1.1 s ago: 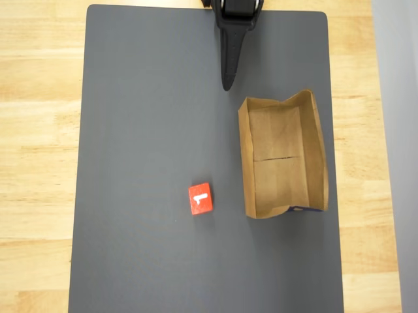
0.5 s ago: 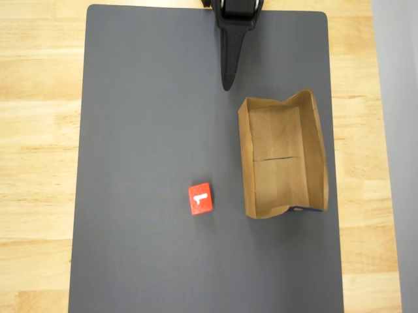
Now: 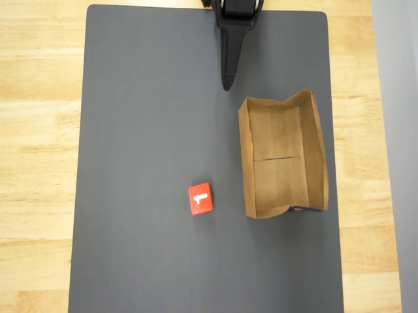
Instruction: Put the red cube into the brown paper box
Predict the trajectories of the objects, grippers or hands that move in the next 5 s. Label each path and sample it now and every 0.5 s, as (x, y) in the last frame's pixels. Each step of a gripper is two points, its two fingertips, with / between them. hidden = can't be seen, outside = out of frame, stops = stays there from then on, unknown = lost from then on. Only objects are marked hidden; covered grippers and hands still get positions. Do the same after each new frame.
black robot gripper: (227, 90)/(226, 85) (227, 90)/(226, 85) (227, 90)/(226, 85) (227, 90)/(226, 85) (229, 90)/(229, 85) (230, 92)/(230, 87) (221, 99)/(221, 92) (211, 142)/(212, 121) (201, 193)/(203, 156) (202, 210)/(203, 171) (203, 222)/(204, 183)

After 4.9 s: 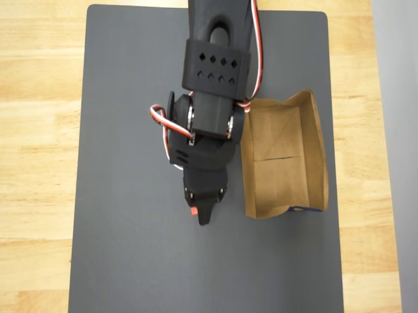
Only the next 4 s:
red cube: (201, 199) hidden (208, 190) (269, 145) (269, 146) (273, 153) (273, 173) stops
black robot gripper: (203, 224)/(204, 182) (204, 213)/(203, 188) (214, 206)/(212, 177) (278, 161)/(261, 125) (277, 162)/(265, 132) (279, 164)/(265, 132) (281, 161)/(265, 129) (260, 134)/(250, 113) (238, 107)/(235, 97)

